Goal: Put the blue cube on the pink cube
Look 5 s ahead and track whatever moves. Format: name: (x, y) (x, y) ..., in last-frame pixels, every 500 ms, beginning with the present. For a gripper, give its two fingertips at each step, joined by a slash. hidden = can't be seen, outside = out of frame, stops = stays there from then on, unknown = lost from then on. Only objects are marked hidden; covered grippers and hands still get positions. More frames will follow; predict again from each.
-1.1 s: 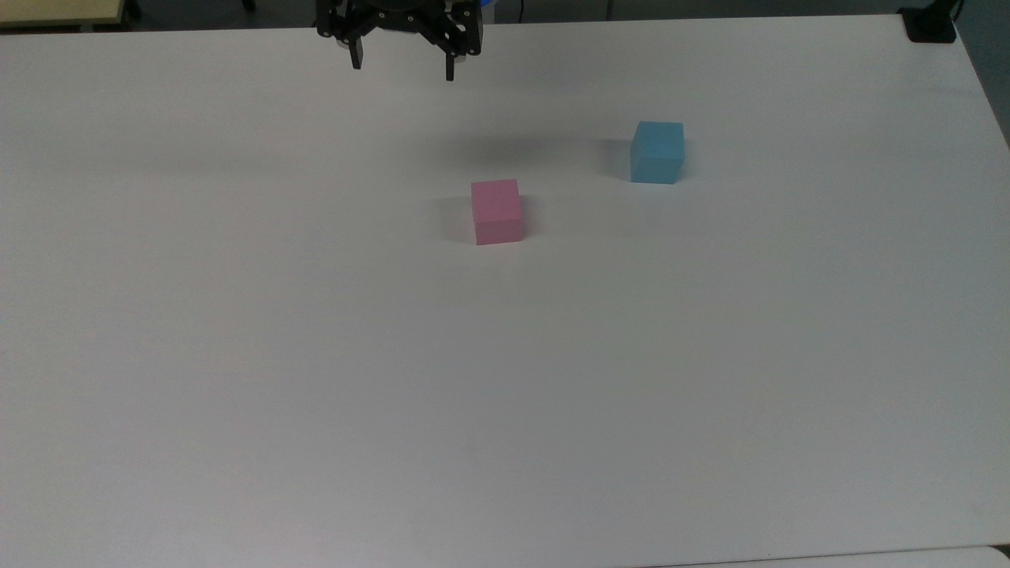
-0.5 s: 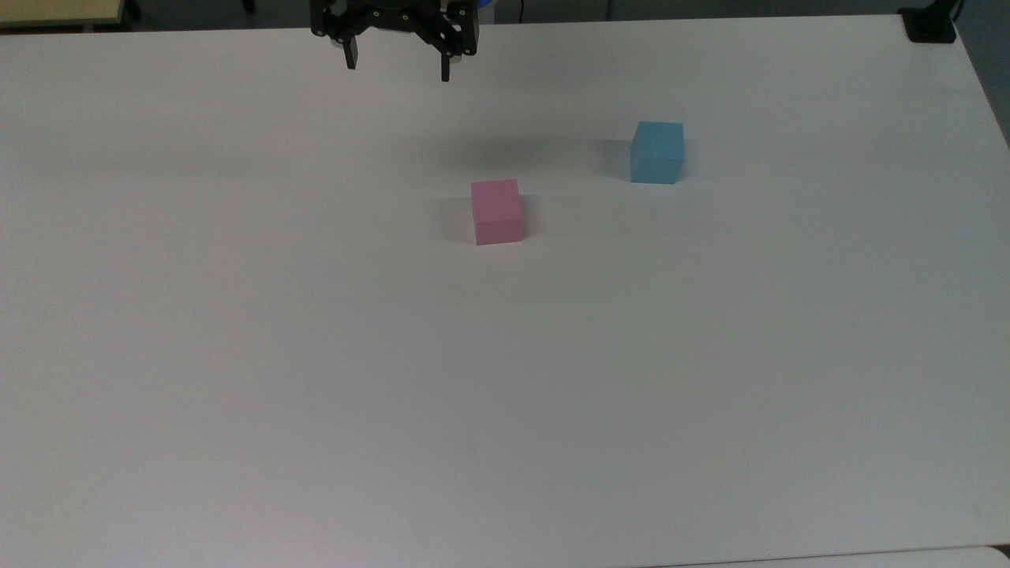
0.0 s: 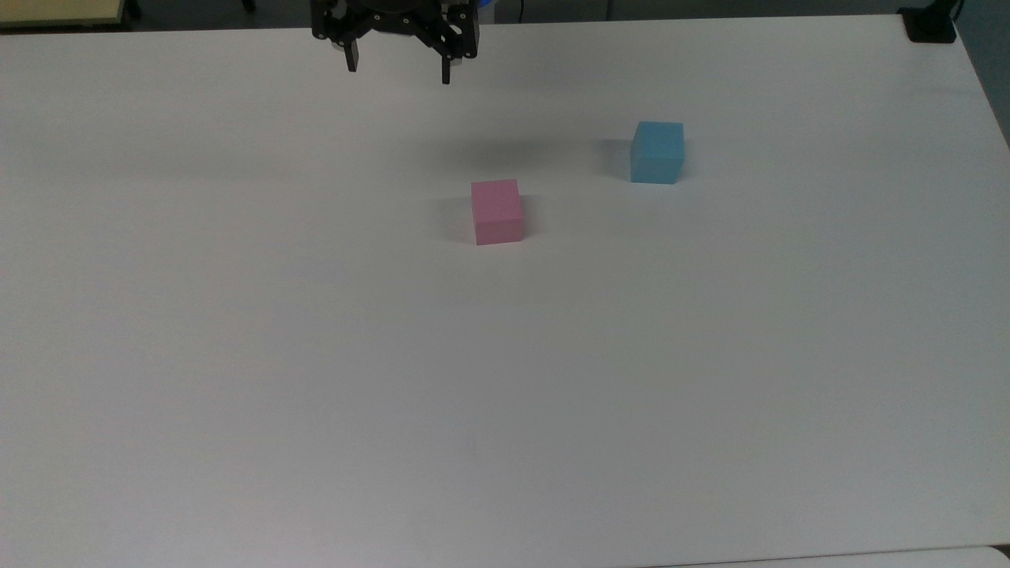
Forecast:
blue cube: (658, 151) (658, 151) (658, 151) (658, 151) (658, 152) (658, 151) (638, 139) (516, 129) (488, 164) (491, 188) (492, 189)
black two-finger gripper: (352, 71)/(447, 84) (438, 82)/(531, 87) (562, 100)/(642, 96) (621, 133)/(692, 126) (626, 147)/(692, 140) (632, 151)/(686, 145) (612, 136)/(668, 130) (488, 126)/(546, 126) (460, 160)/(515, 161) (465, 187)/(518, 185) (464, 187)/(522, 185)

